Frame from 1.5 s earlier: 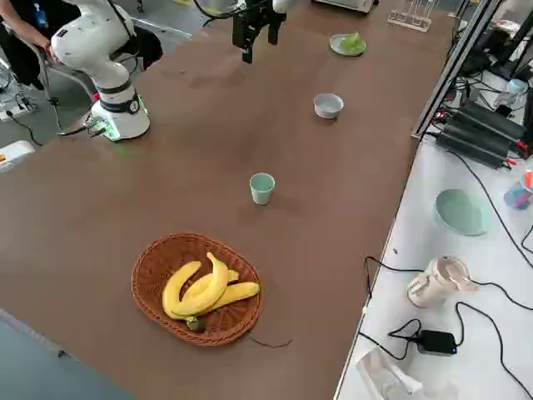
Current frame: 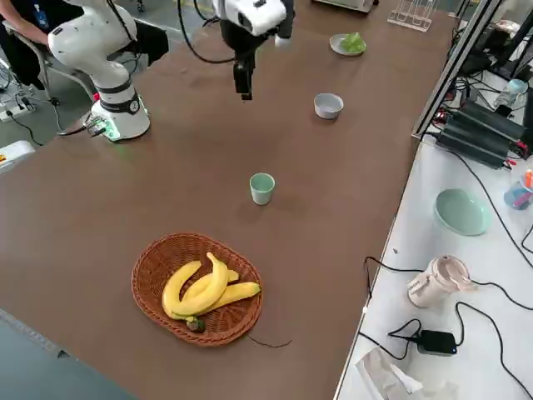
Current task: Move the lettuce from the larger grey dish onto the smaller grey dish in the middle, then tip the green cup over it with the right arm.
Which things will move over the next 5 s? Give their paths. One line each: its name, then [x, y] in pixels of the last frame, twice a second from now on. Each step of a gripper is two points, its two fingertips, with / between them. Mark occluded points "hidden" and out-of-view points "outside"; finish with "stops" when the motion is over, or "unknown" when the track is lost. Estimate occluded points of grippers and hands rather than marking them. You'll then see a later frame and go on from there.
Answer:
green lettuce leaf: [353, 43] [353, 43] [353, 43] [353, 44] [354, 41] [357, 33] [360, 26] [356, 35] [348, 56] [340, 77] [337, 87]
robot's left gripper: outside [361, 11]/[365, 5] [354, 32]/[356, 25] [356, 41]/[357, 35] [355, 45]/[356, 39] [354, 41]/[354, 40] [363, 21]/[363, 21] [364, 23]/[364, 22] [344, 54]/[343, 54] [342, 72]/[341, 71] [336, 85]/[335, 85]
robot's right gripper: [248, 98]/[251, 68] [263, 137]/[250, 107] [261, 170]/[240, 146] [263, 188]/[239, 168] [261, 204]/[237, 188] [269, 208]/[245, 194] [269, 210]/[244, 196] [269, 210]/[246, 195] [272, 210]/[249, 196] [273, 215]/[251, 200] [277, 213]/[255, 199]

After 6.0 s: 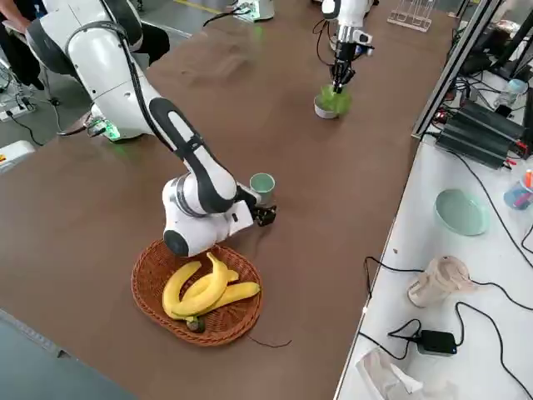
green cup: [262, 188] [262, 188] [262, 188] [263, 188] [265, 187] [268, 186] [271, 184] [278, 180] [299, 161] hidden hidden
robot's left gripper: [340, 92]/[337, 91] [349, 87]/[337, 82] [369, 46]/[355, 41] outside outside outside outside outside outside stops
robot's right gripper: [274, 208]/[252, 195] [271, 206]/[248, 194] [271, 205]/[249, 192] [274, 203]/[252, 191] [277, 200]/[255, 188] [279, 199]/[257, 187] [279, 195]/[262, 187] [285, 189]/[269, 180] [307, 171]/[291, 161] [328, 149]/[312, 141] [339, 132]/[323, 124]

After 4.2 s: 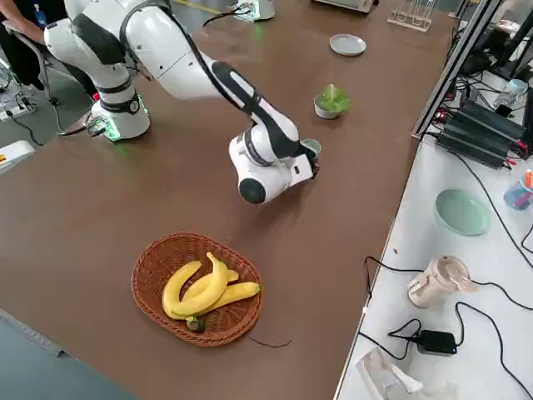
green cup: [308, 153] hidden hidden hidden hidden hidden hidden hidden [320, 90] [323, 93] [325, 95]
robot's right gripper: [315, 162]/[299, 153] [333, 141]/[317, 132] [340, 127]/[325, 118] [344, 115]/[330, 106] [341, 106]/[328, 95] [329, 109]/[318, 97] [324, 102]/[315, 88] [321, 98]/[313, 85] [322, 99]/[315, 84] [326, 98]/[320, 84] [327, 104]/[323, 88]

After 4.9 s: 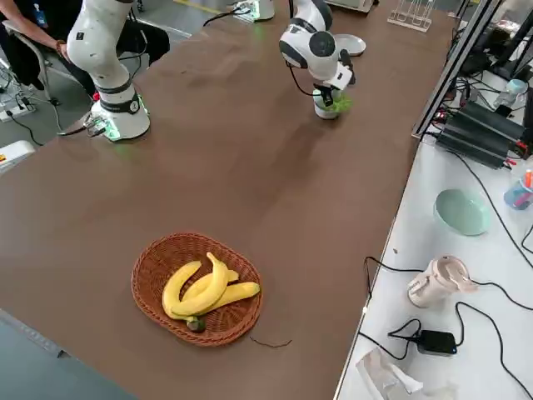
green cup: [326, 95] [324, 94] [323, 93] [324, 91] [325, 89] [325, 88] [324, 88] [323, 87] [322, 86] stops
robot's right gripper: [327, 102]/[323, 87] [326, 102]/[323, 87] [323, 100]/[322, 84] [325, 98]/[326, 81] [324, 98]/[326, 81] [323, 97]/[325, 81] [323, 97]/[325, 81] [320, 97]/[323, 80] [318, 94]/[321, 78] stops

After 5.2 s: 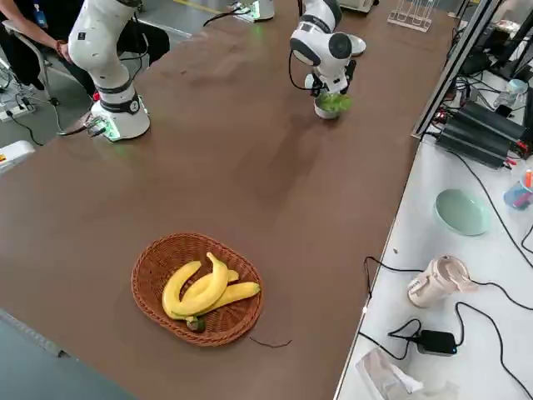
green cup: [318, 82] [317, 79] [316, 75] [315, 74] [312, 86] [308, 97] [306, 104] hidden hidden hidden hidden
robot's right gripper: [314, 92]/[319, 76] [311, 90]/[318, 75] [309, 85]/[317, 71] [310, 80]/[319, 66] [310, 85]/[319, 70] [309, 106]/[308, 89] [306, 120]/[295, 107] [286, 143]/[269, 135] [266, 157]/[248, 153] [255, 168]/[236, 164] [254, 172]/[236, 168]

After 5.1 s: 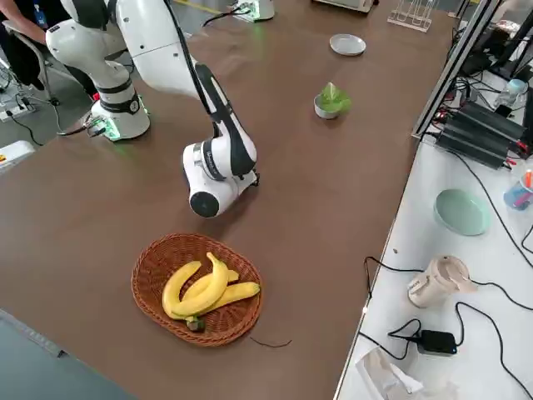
robot's right gripper: [255, 172]/[236, 168] [256, 175]/[232, 170] [254, 181]/[230, 174] [258, 192]/[232, 185] [281, 193]/[257, 176] [302, 181]/[291, 155] [305, 152]/[313, 125] [293, 121]/[306, 95] [292, 106]/[305, 82] [288, 82]/[302, 63] [283, 85]/[298, 68]

